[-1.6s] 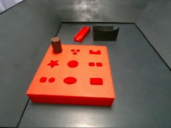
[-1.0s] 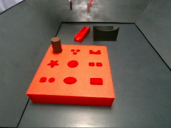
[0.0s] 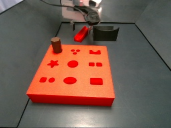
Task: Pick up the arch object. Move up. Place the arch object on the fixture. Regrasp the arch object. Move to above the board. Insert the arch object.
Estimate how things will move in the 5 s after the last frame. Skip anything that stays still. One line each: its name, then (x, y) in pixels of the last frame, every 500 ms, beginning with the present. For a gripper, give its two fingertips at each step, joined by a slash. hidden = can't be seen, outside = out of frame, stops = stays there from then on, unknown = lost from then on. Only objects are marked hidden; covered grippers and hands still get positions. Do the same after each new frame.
red arch-shaped bar: (82, 34) (81, 34) (79, 33) (79, 31) (79, 29) (79, 26) (79, 16) (79, 7) (80, 3) (89, 11) (98, 14)
gripper: (89, 34)/(75, 31) (88, 35)/(74, 33) (84, 35)/(78, 34) (84, 35)/(78, 34) (84, 35)/(78, 34) (84, 28)/(77, 27) (84, 20)/(78, 19) (84, 8)/(77, 8) (86, 6)/(78, 6) (95, 13)/(87, 13) (103, 15)/(95, 15)

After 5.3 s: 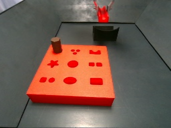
red arch-shaped bar: (103, 14) (110, 1) (108, 1) (108, 5) (107, 16) (107, 25) (107, 28) stops
gripper: (107, 15)/(99, 15) (113, 4)/(105, 5) (113, 3)/(105, 4) (113, 5)/(104, 5) (111, 20)/(103, 20) (110, 30)/(103, 30) (114, 30)/(100, 30) (117, 21)/(101, 21) (120, 9)/(102, 9) outside outside

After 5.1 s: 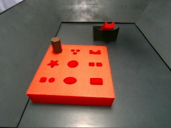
red arch-shaped bar: (107, 28) (107, 28) (107, 28) (107, 28) (107, 28) (107, 28) (107, 28) (106, 25) (106, 22) hidden hidden
gripper: outside outside outside outside outside (121, 3)/(102, 2) (119, 17)/(101, 17) (113, 28)/(103, 28) (112, 18)/(104, 19) (111, 1)/(102, 1) outside

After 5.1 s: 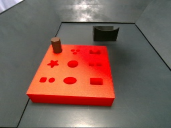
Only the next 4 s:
red arch-shaped bar: hidden (97, 0) (88, 1) (88, 4) (98, 13) (99, 26) (98, 31) stops
gripper: outside outside outside outside outside (107, 21)/(95, 20) (105, 25)/(94, 24) (106, 25)/(94, 24) (107, 30)/(96, 29)

